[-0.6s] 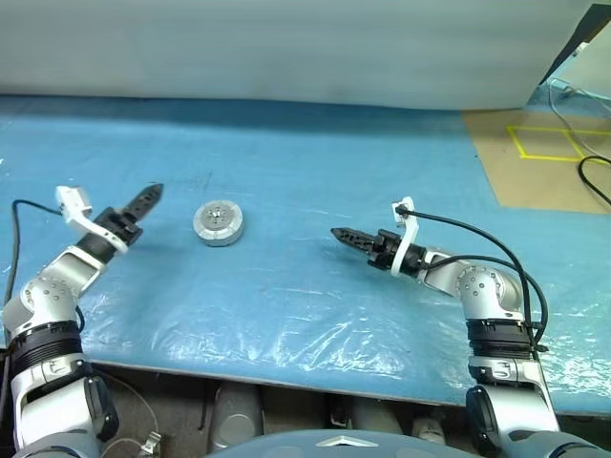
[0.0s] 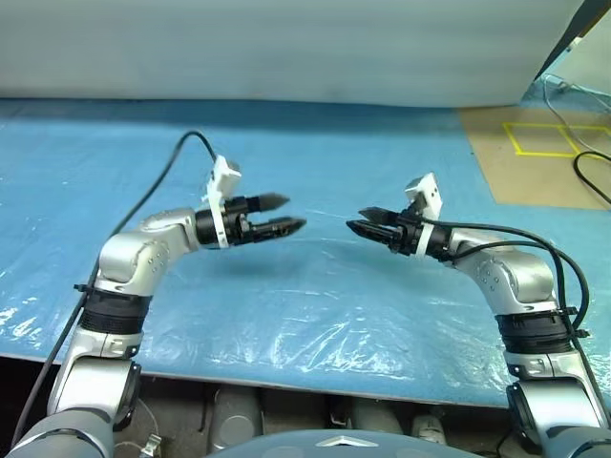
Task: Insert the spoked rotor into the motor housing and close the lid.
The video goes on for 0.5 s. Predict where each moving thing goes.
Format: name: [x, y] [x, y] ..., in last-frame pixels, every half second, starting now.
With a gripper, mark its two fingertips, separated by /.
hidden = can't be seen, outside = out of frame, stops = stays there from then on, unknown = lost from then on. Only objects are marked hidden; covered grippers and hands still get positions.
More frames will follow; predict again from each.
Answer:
left gripper: [305, 221]/[289, 198] [293, 250]/[281, 220]
right gripper: [347, 223]/[359, 212] [340, 238]/[352, 220]

